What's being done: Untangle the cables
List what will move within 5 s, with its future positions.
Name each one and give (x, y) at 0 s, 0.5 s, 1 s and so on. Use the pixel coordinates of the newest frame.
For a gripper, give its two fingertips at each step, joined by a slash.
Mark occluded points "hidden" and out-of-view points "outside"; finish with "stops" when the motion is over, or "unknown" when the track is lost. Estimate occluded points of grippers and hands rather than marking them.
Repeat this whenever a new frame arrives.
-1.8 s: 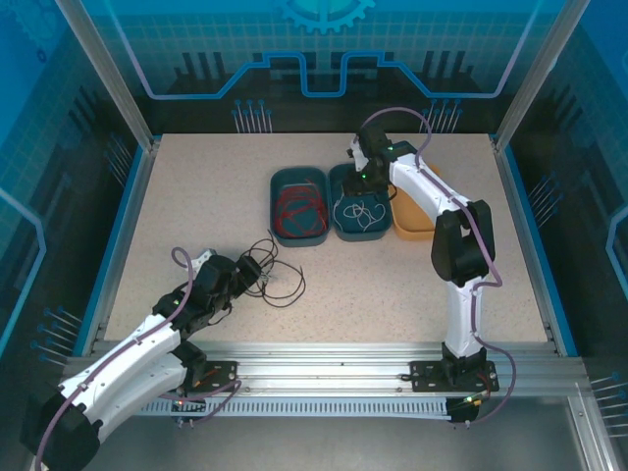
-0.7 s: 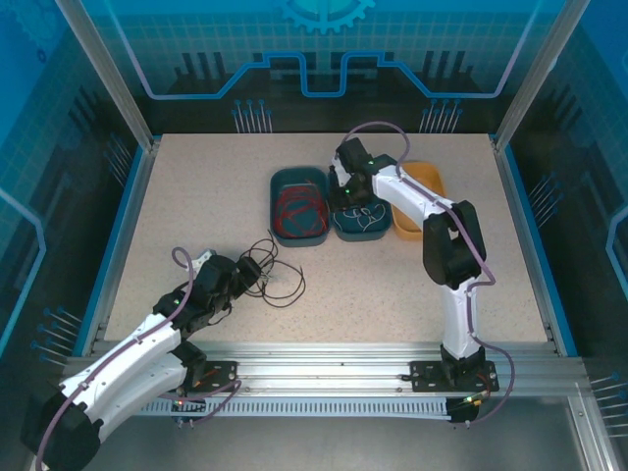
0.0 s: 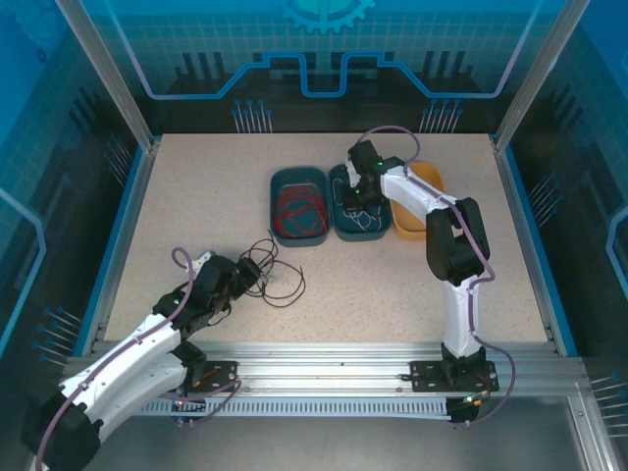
white cable: (258, 275) (258, 275) (258, 275) (258, 275) (258, 275) (258, 275) (258, 273) (257, 267) (253, 254) (253, 234) (255, 231)
robot's left gripper: (226, 290)/(251, 269) (226, 287)/(252, 265) (214, 291)/(240, 268) (211, 299)/(233, 272) (213, 302)/(235, 276) (214, 302)/(235, 276) (215, 303)/(236, 276) (220, 299)/(240, 272) (226, 295)/(245, 269) stops
robot's right gripper: (348, 208)/(350, 208) (349, 197)/(360, 196) (318, 227)/(329, 221) (283, 275)/(291, 268) (267, 279)/(275, 271) (262, 285)/(270, 276) (267, 274)/(268, 273) (261, 257)/(262, 256) (263, 243)/(264, 243) (260, 226)/(261, 226) (262, 223)/(262, 223)

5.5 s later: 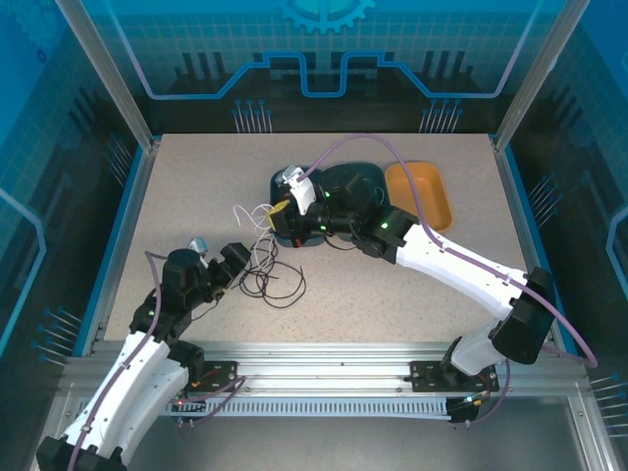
white cable: (257, 228) (265, 221) (273, 215) (281, 209) (281, 213) (231, 208) (266, 219) (269, 231) (272, 232) (303, 212) (334, 193)
robot's left gripper: (232, 273)/(248, 251) (236, 264)/(251, 244) (261, 247)/(272, 242) (271, 236)/(271, 236) (223, 246)/(223, 246) (206, 218)/(206, 218) (247, 208)/(247, 208) (266, 222)/(266, 222) (272, 223)/(272, 224) (267, 223)/(269, 223) (244, 218)/(275, 223)
robot's right gripper: (269, 216)/(270, 216) (288, 203)/(288, 203) (296, 200)/(297, 200) (296, 203)/(297, 202) (321, 197)/(322, 197) (342, 204)/(348, 200) (310, 225)/(320, 211) (297, 231)/(304, 213) (281, 240)/(289, 224) (283, 227)/(284, 226) (309, 210)/(310, 209)

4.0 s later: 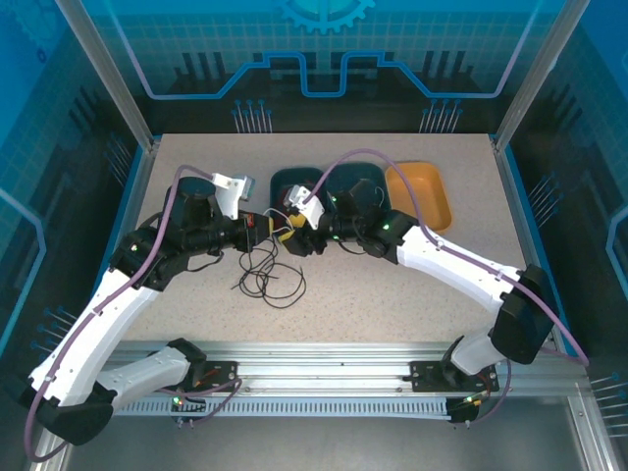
white cable: (272, 232) (303, 212) (334, 193) (363, 177) (361, 190) (359, 200) stops
robot's left gripper: (272, 223)/(272, 224) (267, 222)/(269, 223) (244, 218)/(275, 223) (225, 221)/(258, 220) (234, 234)/(267, 230) (237, 240)/(270, 234) (238, 241)/(271, 235) (233, 248)/(266, 239) (217, 278)/(244, 256) (221, 296)/(244, 270) (223, 294)/(245, 267)
robot's right gripper: (281, 240)/(289, 224) (283, 227)/(284, 226) (310, 209)/(311, 209) (365, 181)/(366, 181) (368, 197)/(368, 197) (353, 196)/(358, 196) (355, 204)/(363, 204) (359, 193)/(374, 191) (318, 245)/(332, 238) (294, 273)/(305, 265) (286, 275)/(295, 265)

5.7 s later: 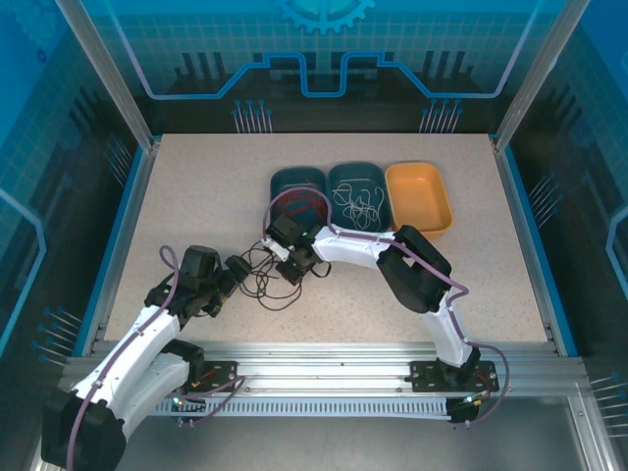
black cable: (273, 280) (272, 272) (272, 264) (272, 256) (279, 247) (291, 239) (296, 235) (299, 233) (315, 224) (336, 215) (364, 206)
black cable: (272, 272) (272, 272) (272, 272) (274, 272) (283, 273) (295, 275) (296, 274) (297, 271) (291, 268) (286, 270) (283, 270)
black cable: (258, 262) (258, 262) (258, 262) (261, 262) (269, 265) (279, 268) (281, 267) (279, 265) (258, 266) (239, 273) (236, 277)
robot's left gripper: (225, 297)/(246, 270) (229, 298)/(245, 277) (239, 293)/(249, 278) (246, 285)/(249, 281) (247, 284)/(248, 282) (243, 274)/(252, 266) (262, 282)/(276, 282) (277, 268)/(279, 268) (251, 266)/(251, 265) (225, 277)/(226, 277) (217, 282)/(218, 282)
robot's right gripper: (291, 273)/(292, 272) (292, 260)/(292, 260) (285, 246)/(286, 246) (284, 232)/(285, 231) (281, 220)/(281, 220) (304, 202)/(305, 202) (311, 199)/(311, 199) (317, 197)/(318, 197) (351, 180)/(352, 180) (386, 165)/(387, 165) (429, 154)/(430, 153)

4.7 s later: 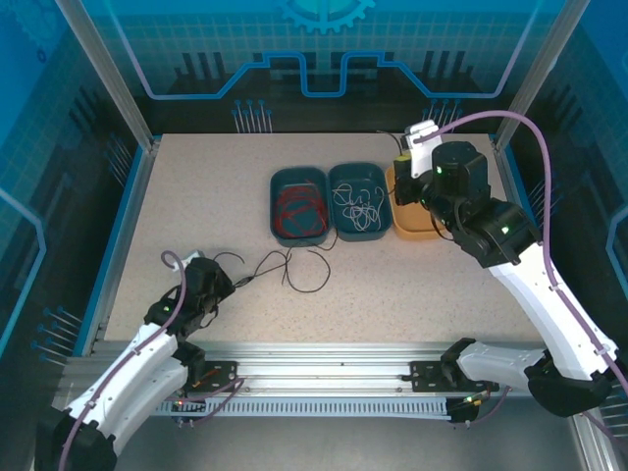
black cable: (345, 212) (376, 202) (403, 184) (410, 161) (412, 166) (413, 178) (415, 188) (416, 194) (413, 196) (410, 197) (413, 202)
black cable: (234, 276) (237, 278) (241, 280) (245, 285) (247, 290) stops
robot's left gripper: (223, 279)/(223, 279) (217, 284)/(218, 283) (218, 288)/(228, 280) (215, 292)/(239, 273) stops
robot's right gripper: (401, 160)/(402, 159) (438, 152)/(439, 152) (441, 125)/(442, 124) (435, 86)/(436, 86) (437, 98)/(438, 97) (424, 127)/(424, 127) (441, 156)/(442, 156) (453, 179)/(453, 179) (438, 177)/(438, 176) (424, 184)/(424, 184) (434, 193)/(434, 192)

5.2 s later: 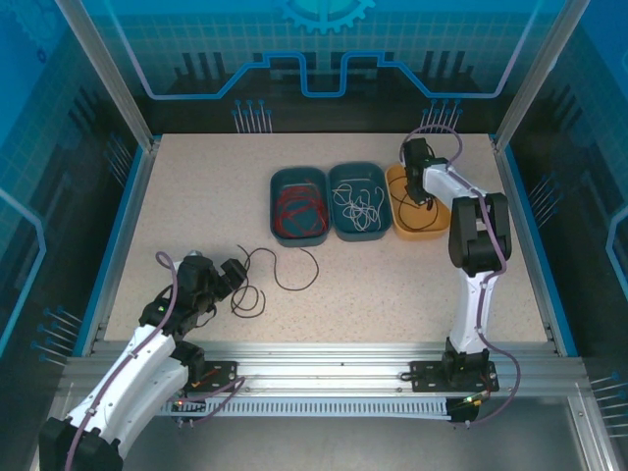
black cable: (278, 269) (278, 269) (278, 269) (278, 269) (278, 269) (278, 269) (277, 265) (274, 243) (291, 223) (339, 200) (388, 176)
robot's left gripper: (213, 290)/(238, 270) (213, 290)/(238, 270) (213, 293)/(238, 272) (214, 297)/(237, 273) (214, 298)/(236, 274) (214, 300)/(236, 276) (216, 300)/(239, 276) (226, 296)/(250, 276) stops
robot's right gripper: (429, 195)/(434, 192) (424, 184)/(437, 178) (351, 203)/(372, 192) (287, 260)/(303, 249) (271, 267)/(286, 258) (270, 264)/(275, 260) (271, 253)/(272, 252) (274, 226)/(275, 226) (288, 210)/(289, 209) (332, 182)/(333, 181) (396, 163)/(397, 163)

